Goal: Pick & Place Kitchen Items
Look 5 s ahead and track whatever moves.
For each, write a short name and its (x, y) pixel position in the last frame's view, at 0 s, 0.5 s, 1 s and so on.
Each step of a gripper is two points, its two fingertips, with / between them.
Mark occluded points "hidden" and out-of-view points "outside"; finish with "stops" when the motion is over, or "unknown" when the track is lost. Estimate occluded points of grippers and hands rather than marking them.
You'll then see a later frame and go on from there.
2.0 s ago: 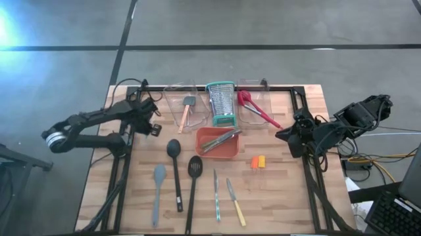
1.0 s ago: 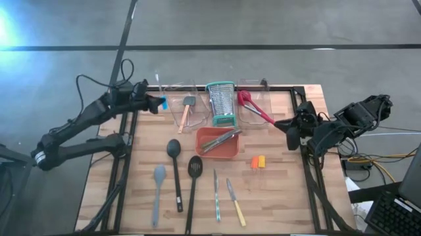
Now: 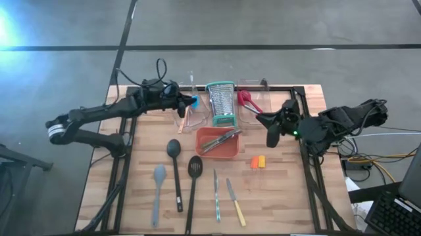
blue spatula with clear handle: (193, 92) (200, 100) (207, 109) (213, 116) (214, 116) (214, 116) (225, 107) (234, 99) (227, 104) (221, 107) (218, 107)
robot's left gripper: (195, 99)/(196, 100) (214, 115)/(213, 116) (215, 118)/(215, 120) (211, 108)/(211, 109) (214, 106)/(213, 106) (214, 106)/(214, 107) (216, 107)/(214, 108) (205, 94)/(209, 103) (219, 112)/(219, 121) (220, 103)/(220, 112) (219, 109)/(218, 118)
robot's right gripper: (256, 116)/(257, 115) (231, 115)/(232, 113) (234, 118)/(234, 113) (232, 133)/(233, 129) (222, 133)/(223, 131) (214, 136)/(215, 134) (216, 133)/(216, 133) (233, 114)/(233, 113) (224, 119)/(224, 118) (218, 122)/(218, 122) (219, 121)/(219, 121)

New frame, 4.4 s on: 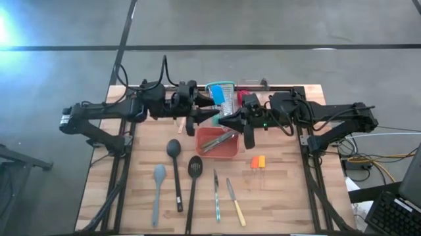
blue spatula with clear handle: (221, 107) (218, 107) (216, 107) (216, 108) (210, 104) (197, 98) (182, 99) (182, 101) (186, 104) stops
robot's left gripper: (220, 103)/(220, 111) (220, 109)/(219, 117) (220, 107)/(219, 115) (222, 115)/(221, 117) (218, 111)/(218, 112) (196, 94)/(196, 95) (183, 102)/(183, 102) (182, 105)/(182, 105) (184, 106)/(185, 107) (186, 98)/(188, 99) (185, 90)/(186, 91)
robot's right gripper: (219, 121)/(219, 121) (218, 121)/(218, 121) (216, 123)/(216, 123) (216, 123)/(216, 123) (221, 121)/(221, 119) (240, 115)/(240, 109) (246, 112)/(247, 108) stops

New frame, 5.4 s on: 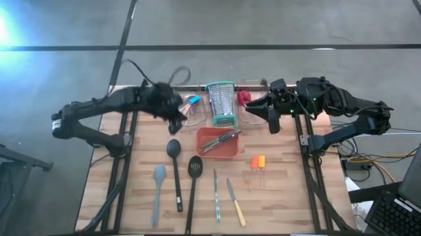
robot's left gripper: (186, 119)/(186, 119) (181, 139)/(181, 139) (180, 133)/(180, 133) (184, 131)/(184, 131) (180, 130)/(180, 130) (182, 127)/(182, 127) (179, 119)/(179, 119) (172, 137)/(172, 137) (174, 154)/(174, 154) (166, 157)/(170, 158) (166, 159)/(178, 158)
robot's right gripper: (245, 109)/(246, 106) (246, 108)/(246, 106) (246, 109)/(246, 106) (246, 108)/(246, 106) (246, 108)/(246, 106) (246, 108)/(246, 106) (246, 108)/(246, 106) (246, 108)/(246, 106) (246, 108)/(246, 106) (251, 105)/(251, 103) (254, 103)/(255, 101)

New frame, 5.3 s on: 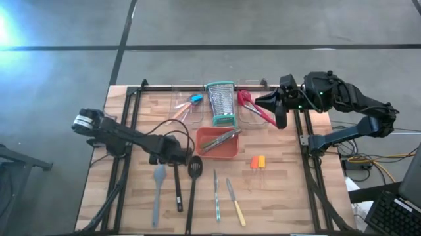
black solid serving spoon: (176, 171) (176, 171) (174, 170) (179, 164) (179, 148) (178, 133) (179, 127) (180, 125) (184, 125) stops
robot's left gripper: (171, 159)/(182, 158) (170, 162)/(181, 160) (170, 158)/(173, 158) (177, 152)/(179, 152) (183, 143)/(185, 143) (180, 125)/(182, 126) (177, 118)/(179, 120) (184, 123)/(185, 127) (188, 120)/(188, 123) stops
robot's right gripper: (255, 103)/(255, 101) (255, 100)/(256, 98) (255, 100)/(256, 98) (255, 100)/(256, 98) (256, 101)/(256, 99) (248, 117)/(248, 115) (232, 128)/(232, 125) (224, 128)/(223, 125) (207, 136)/(206, 127) (189, 141)/(190, 130) (185, 133)/(186, 124)

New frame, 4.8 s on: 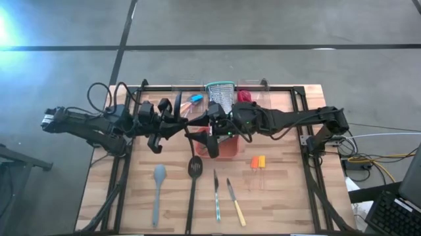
black solid serving spoon: (185, 125) (185, 125) (185, 125) (220, 104) (255, 83) (260, 90) (263, 99) (263, 105) stops
robot's left gripper: (188, 121)/(188, 124) (188, 120)/(187, 124) (188, 121)/(187, 124) (190, 120)/(186, 134) (190, 120)/(187, 134) (191, 123)/(188, 136) (191, 123)/(188, 135) (191, 122)/(187, 134) stops
robot's right gripper: (185, 135)/(186, 124) (181, 134)/(183, 125) (184, 131)/(184, 128) (212, 110)/(213, 107) (254, 90)/(255, 88) (258, 94)/(260, 93) (262, 104)/(264, 103) (260, 109)/(262, 108) (261, 111)/(263, 110) (259, 109)/(266, 106) (254, 91)/(261, 88)

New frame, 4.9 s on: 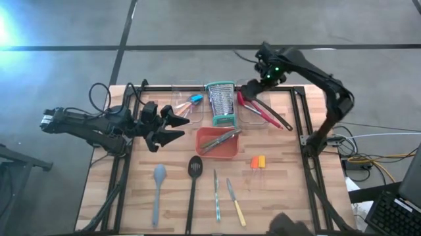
robot's left gripper: (190, 121)/(186, 133) (193, 125)/(189, 136) (196, 127)/(193, 138) stops
robot's right gripper: (254, 94)/(262, 91) (253, 87)/(259, 83) (255, 97)/(262, 92) (245, 116)/(252, 110) (252, 138)/(260, 133) (246, 163)/(253, 160) (234, 186)/(241, 182) (232, 208)/(239, 203) (233, 209)/(240, 204) (235, 221)/(243, 215) (241, 219)/(242, 218)

